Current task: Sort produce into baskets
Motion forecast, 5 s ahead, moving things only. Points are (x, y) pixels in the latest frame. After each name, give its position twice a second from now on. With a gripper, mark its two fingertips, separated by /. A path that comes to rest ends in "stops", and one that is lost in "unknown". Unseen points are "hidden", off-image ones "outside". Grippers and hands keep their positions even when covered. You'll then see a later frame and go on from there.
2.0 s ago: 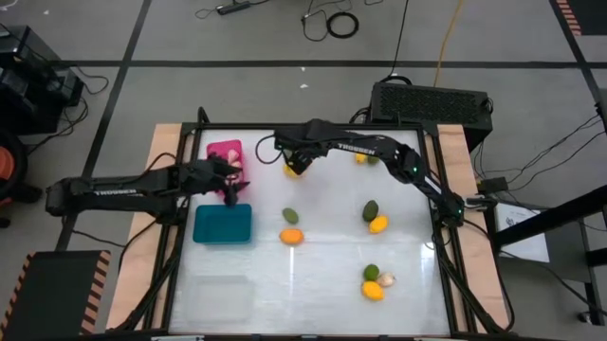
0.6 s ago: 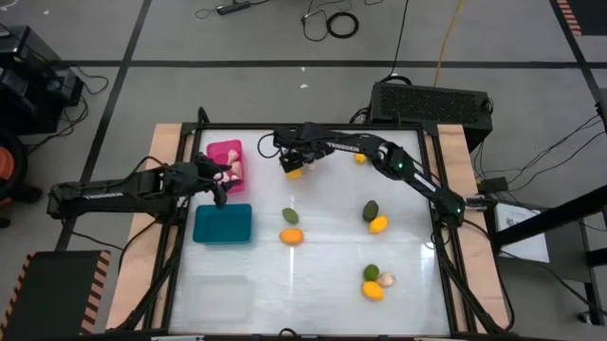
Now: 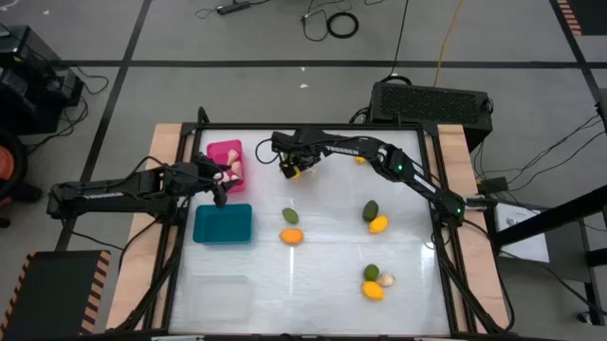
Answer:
garlic bulb: (311, 169) (311, 169) (307, 169) (307, 169) hidden hidden hidden hidden (230, 170) (233, 170) (236, 170)
robot's left gripper: (231, 168)/(239, 180) (231, 168)/(238, 180) (231, 168)/(238, 180) (231, 167)/(238, 180) (231, 167)/(238, 180) (231, 167)/(238, 179) (231, 167)/(238, 179) (231, 167)/(238, 179) (220, 155)/(231, 165) (215, 150)/(227, 160) (216, 152)/(228, 161)
robot's right gripper: (306, 165)/(309, 164) (306, 166)/(309, 164) (306, 157)/(310, 155) (303, 160)/(315, 153) (302, 170)/(316, 162) (304, 175)/(317, 167) (306, 170)/(312, 167) (261, 156)/(268, 152) (230, 172)/(236, 168) (228, 175)/(238, 167) (262, 176)/(272, 165)

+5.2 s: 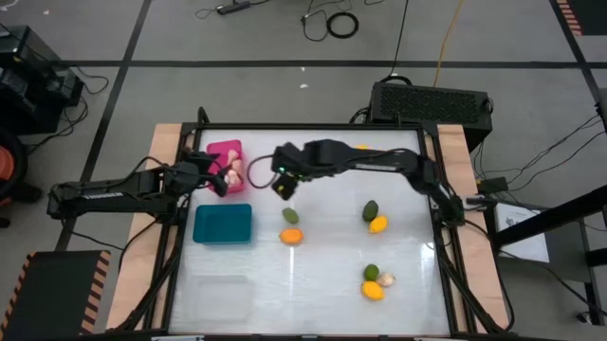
garlic bulb: (386, 279) (386, 279) hidden hidden hidden hidden hidden hidden (253, 195) (240, 172) (234, 172)
robot's left gripper: (221, 155)/(232, 166) (238, 161)/(245, 174) (250, 173)/(254, 186) (258, 192)/(260, 207) (260, 194)/(262, 209) (260, 194)/(262, 209) (260, 194)/(262, 209) (260, 194)/(262, 209) (224, 158)/(235, 169) (203, 146)/(217, 154) (202, 144)/(217, 152)
robot's right gripper: (285, 179)/(296, 168) (324, 242)/(335, 229) (357, 303)/(369, 290) (384, 298)/(385, 281) (390, 288)/(389, 271) (392, 286)/(391, 270) (396, 279)/(395, 270) (377, 260)/(379, 251) (286, 211)/(291, 204) (235, 177)/(239, 172) (225, 175)/(233, 165)

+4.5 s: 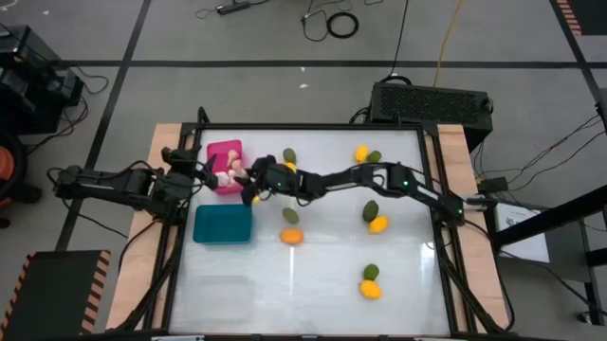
small green avocado: (290, 216) (290, 216) (290, 216) (290, 216) (290, 216) hidden hidden hidden (236, 209) (232, 212) (227, 215)
robot's left gripper: (203, 146)/(217, 154) (202, 144)/(217, 152) (211, 151)/(224, 161) (243, 179)/(249, 192) (278, 207)/(276, 223) (293, 212)/(286, 224) (293, 211)/(286, 223) (289, 210)/(285, 218) (247, 204)/(245, 215) (226, 212)/(225, 222) (226, 212)/(226, 222)
robot's right gripper: (235, 177)/(239, 172) (225, 175)/(233, 165) (256, 185)/(266, 172) (310, 209)/(321, 194) (320, 239)/(330, 226) (322, 239)/(330, 228) (324, 242)/(331, 232) (323, 238)/(330, 228) stops

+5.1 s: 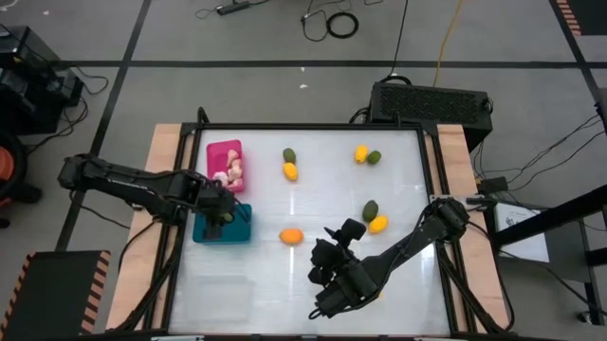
robot's left gripper: (226, 212)/(226, 222) (228, 209)/(229, 225) (239, 211)/(240, 227) (244, 219)/(242, 235) stops
robot's right gripper: (318, 237)/(326, 227) (318, 237)/(325, 227) (319, 239)/(327, 229) (338, 220)/(347, 215) (363, 195)/(372, 192) (362, 200)/(372, 199) (364, 203)/(374, 202) (361, 200)/(377, 197) (354, 207)/(373, 204) (355, 215)/(373, 210) (355, 216)/(374, 212)

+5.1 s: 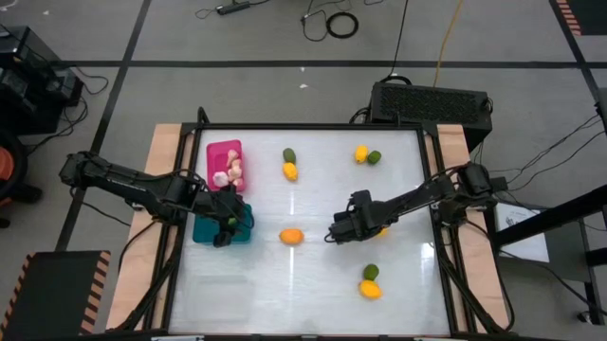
dark green avocado: hidden hidden hidden hidden hidden hidden (260, 226) (234, 226) stops
robot's left gripper: (246, 215)/(244, 231) (246, 215)/(244, 231) (246, 215)/(245, 231) (246, 214)/(245, 230) (246, 214)/(245, 230) (245, 214)/(243, 230) (229, 195)/(229, 212) (229, 188)/(230, 205) (224, 170)/(228, 188) (216, 164)/(223, 179) (233, 175)/(238, 191)
robot's right gripper: (354, 216)/(373, 213) (357, 220)/(377, 219) (355, 222)/(375, 222) (354, 223)/(374, 222) (354, 226)/(372, 223) (329, 221)/(346, 216) (254, 234)/(266, 219) (227, 237)/(236, 219) (230, 236)/(238, 215) (261, 209)/(273, 190) (315, 225)/(330, 208)

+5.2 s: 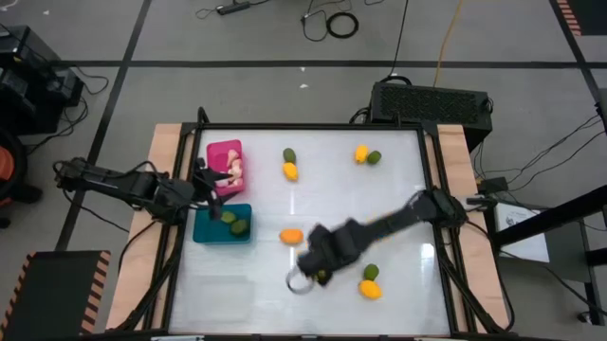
green lime: (371, 273) hidden hidden hidden hidden hidden (327, 249) (277, 230) (244, 222) (240, 225) (240, 227)
robot's left gripper: (233, 177)/(239, 192) (233, 177)/(239, 192) (233, 177)/(239, 192) (233, 177)/(239, 192) (233, 177)/(239, 192) (234, 176)/(240, 192) (235, 177)/(242, 189) (243, 185)/(244, 200) (234, 159)/(238, 173) stops
robot's right gripper: (326, 261)/(341, 242) (352, 280)/(374, 269) (363, 279)/(386, 274) (359, 276)/(381, 272) (364, 275)/(379, 272) (373, 264)/(383, 261) (336, 253)/(346, 248) (275, 236)/(282, 227) (238, 227)/(243, 217) (229, 231)/(233, 219) (228, 233)/(233, 215)

